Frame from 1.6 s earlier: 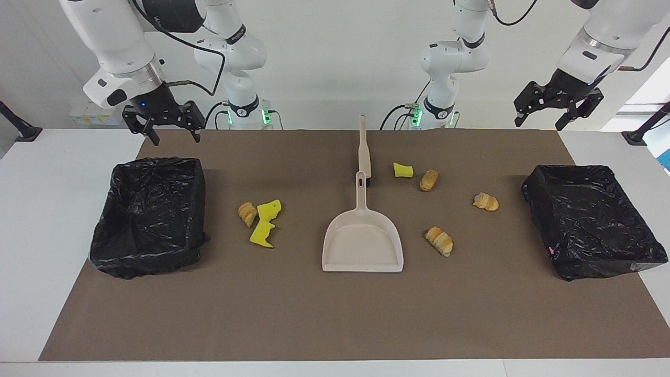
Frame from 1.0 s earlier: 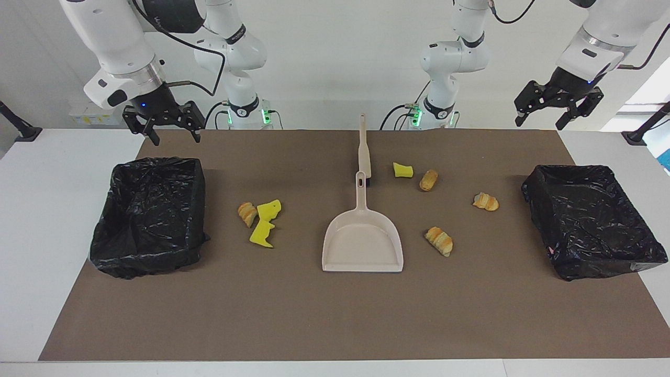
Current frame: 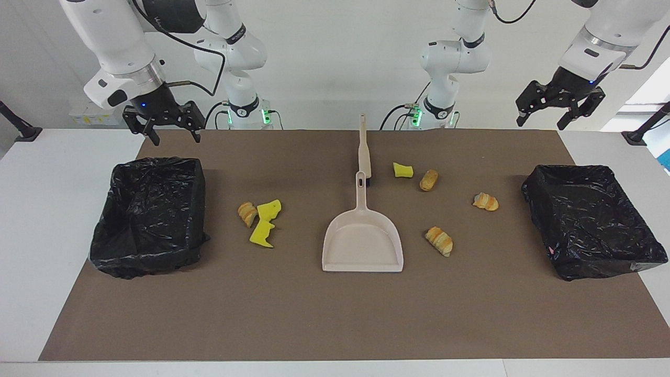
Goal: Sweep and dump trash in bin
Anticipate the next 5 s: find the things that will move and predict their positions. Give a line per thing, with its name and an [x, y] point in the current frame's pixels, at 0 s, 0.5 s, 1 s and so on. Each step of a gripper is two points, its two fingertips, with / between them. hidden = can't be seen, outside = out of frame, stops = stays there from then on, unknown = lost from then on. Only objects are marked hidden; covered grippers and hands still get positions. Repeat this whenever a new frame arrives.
beige hand brush: [364, 154] [364, 154] [364, 154] [364, 154] [364, 154] [364, 154] [364, 154] [364, 154] [368, 154] [398, 157] [432, 162]
robot's left gripper: [521, 124]/[559, 127] [521, 124]/[559, 127] [521, 124]/[558, 127] [512, 124]/[549, 127] [468, 120]/[502, 124] [403, 120]/[432, 123] [364, 120]/[390, 123] [351, 128]/[371, 130] [359, 134]/[366, 134] [387, 130]/[394, 129] [441, 147]/[449, 145]
robot's right gripper: [159, 143]/[197, 140] [159, 143]/[197, 140] [159, 143]/[197, 140] [159, 143]/[197, 140] [159, 143]/[197, 140] [159, 143]/[197, 140] [159, 143]/[197, 140] [159, 143]/[197, 140] [159, 143]/[197, 140] [164, 144]/[201, 141] [222, 171]/[257, 168]

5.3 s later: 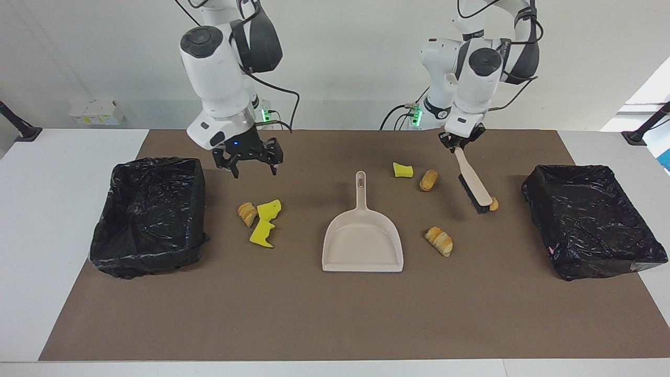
beige dustpan: [362, 235] [362, 235] [362, 235] [359, 232] [356, 232] [347, 218] [337, 206] [332, 202] stops
beige hand brush: [471, 181] [507, 193] [506, 193] [460, 196] [458, 196] [406, 160] [391, 146] [399, 150] [417, 165] [445, 179] [469, 176]
small yellow sponge piece: [403, 170] [403, 170] [403, 170] [403, 170] [403, 170] [403, 170] [403, 170] [407, 173] [420, 188] [423, 203] [424, 203]
small croissant: [486, 202] [486, 202] [486, 202] [445, 212] stops
robot's left gripper: [477, 159]/[484, 157] [493, 165]/[501, 164] [479, 170]/[486, 167] [440, 171]/[447, 168] [438, 154]/[446, 154] [408, 127]/[415, 130] [400, 115]/[406, 119] [421, 132]/[427, 135] [442, 157]/[449, 161] [448, 148]/[456, 151] [457, 145]/[465, 143]
robot's right gripper: [267, 188]/[301, 186] [332, 202]/[362, 202] [348, 203]/[376, 203] [354, 195]/[364, 195] [328, 190]/[337, 187] [308, 184]/[316, 179] [293, 193]/[296, 184] [291, 199]/[291, 190] [294, 206]/[293, 197] stops

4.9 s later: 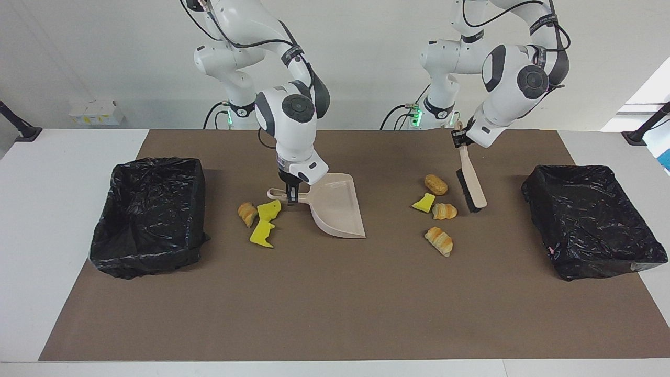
beige hand brush: [469, 177] [471, 172] [423, 182] [379, 190] [375, 193] [409, 209] [450, 224] [477, 225] [453, 211] [419, 196] [377, 181]
small yellow sponge piece: [424, 203] [424, 203] [384, 209] [347, 215] [334, 214] stops
brown bread roll: [435, 184] [435, 184] [398, 189] [363, 193] [345, 191] [337, 191] stops
small croissant: [444, 212] [444, 212] [403, 213] [366, 214] [351, 213] stops
long striped croissant: [440, 241] [440, 241] [440, 241] [440, 241] [440, 241] [440, 241] [440, 241] [437, 239] [420, 226] [394, 211] [356, 196]
robot's left gripper: [457, 146]/[465, 145] [440, 149]/[447, 147] [404, 167]/[411, 165] [367, 162]/[374, 162] [355, 158]/[363, 159] [399, 176]/[407, 176] [469, 194]/[478, 196] [485, 197]/[492, 201] [458, 180]/[465, 184] [412, 165]/[419, 168] [369, 150]/[376, 151]

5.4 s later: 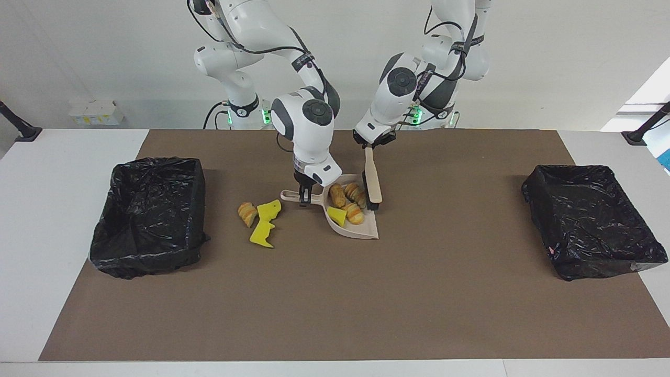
beige dustpan: [344, 205] [344, 205] [306, 208] [264, 210] [213, 209] [128, 201] [114, 198] [104, 190] [136, 195] [191, 205] [221, 210]
beige hand brush: [372, 177] [376, 175] [384, 152] [374, 145] stops
small yellow sponge piece: [337, 216] [337, 216] [297, 219] [253, 221] [202, 221] [118, 213] [114, 209] [146, 212] stops
brown bread roll: [337, 195] [337, 195] [301, 196] [259, 197] [210, 196] [131, 187] [134, 186] [164, 196] hidden hidden [161, 198]
small croissant: [354, 214] [354, 214] [316, 218] [274, 219] [225, 219] [144, 213] [138, 213] [175, 217] hidden hidden [175, 217]
long striped croissant: [355, 195] [355, 195] [322, 197] [282, 197] [236, 197] [157, 191] [160, 195] [183, 196] hidden hidden hidden
robot's left gripper: [367, 145]/[374, 145] [383, 139]/[390, 138] [371, 124]/[378, 123] [363, 123]/[370, 122] [364, 123]/[370, 122] [362, 125]/[371, 124] [350, 132]/[375, 131] [389, 143]/[420, 144] [458, 122]/[495, 125] [496, 112]/[535, 115] [506, 115]/[546, 117]
robot's right gripper: [303, 206]/[303, 198] [296, 206]/[297, 198] [246, 205]/[248, 196] [175, 209]/[178, 199] [103, 197]/[108, 188] [47, 182]/[53, 172] [52, 173]/[57, 163] [40, 162]/[44, 152] [80, 170]/[84, 161] [143, 170]/[152, 163] [220, 173]/[230, 168]

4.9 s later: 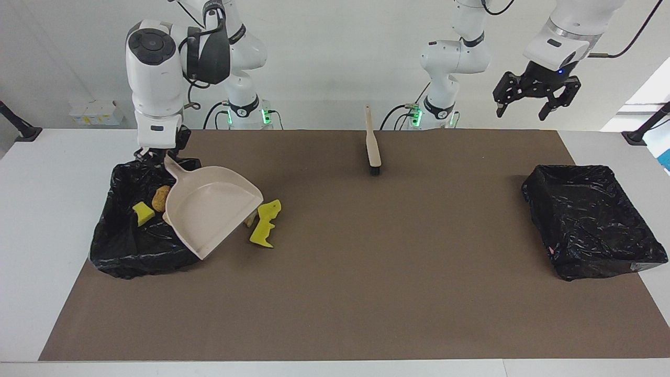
beige dustpan: [207, 207] [299, 226] [329, 235] [351, 242] [367, 250] stops
robot's left gripper: [506, 115]/[546, 118] [507, 114]/[546, 116] [521, 116]/[560, 116] [521, 120]/[560, 121] [522, 117]/[561, 117] [523, 116]/[562, 117] [518, 115]/[557, 116] [493, 121]/[532, 124] [412, 156]/[446, 159] [358, 190]/[388, 190] [349, 203]/[378, 204]
robot's right gripper: [208, 171]/[218, 166] [277, 181]/[287, 179] [328, 194]/[338, 193] [357, 210]/[368, 210] [346, 202]/[374, 202] [343, 160]/[372, 159] [353, 141]/[380, 139] [358, 131]/[381, 129] [361, 127]/[380, 127] [362, 128]/[377, 128] [366, 130]/[372, 130]

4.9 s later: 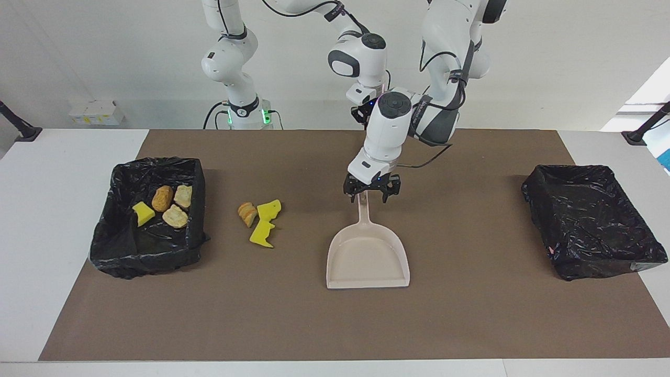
beige dustpan: [367, 250] [367, 250] [367, 250] [368, 249] [376, 239] [376, 230] [374, 223] [371, 211] stops
beige hand brush: hidden hidden [324, 160] [307, 167] [245, 198] [231, 209] [237, 213] [274, 213] [329, 203] [358, 190] [341, 178]
tapered croissant piece: [247, 214] [247, 214] [247, 214] [247, 214] [247, 214] [248, 214] [249, 214] [274, 211] [323, 205] [346, 197] [352, 196]
yellow sponge chunk: [269, 209] [269, 209] [269, 209] [269, 209] [269, 209] [269, 209] [269, 209] [296, 210] [349, 202] [376, 194] [371, 192]
notched yellow sponge piece: [262, 234] [262, 234] [262, 234] [262, 234] [262, 234] [262, 234] [262, 234] [290, 231] [347, 223] [378, 215] [375, 215]
robot's left gripper: [353, 201]/[382, 201] [345, 210]/[366, 211] [355, 216]/[369, 216] [365, 219]/[375, 220] [397, 209]/[405, 214] [407, 203]/[411, 211] [400, 197]/[403, 204] [402, 194]/[404, 202] stops
robot's right gripper: [367, 129]/[373, 129] [353, 135]/[360, 136] [311, 139]/[318, 140] [265, 160]/[272, 161] [225, 178]/[233, 179] [236, 185]/[243, 185] [250, 188]/[257, 187] [280, 190]/[288, 190] [332, 180]/[339, 179] [358, 169]/[365, 167] [339, 151]/[346, 149]

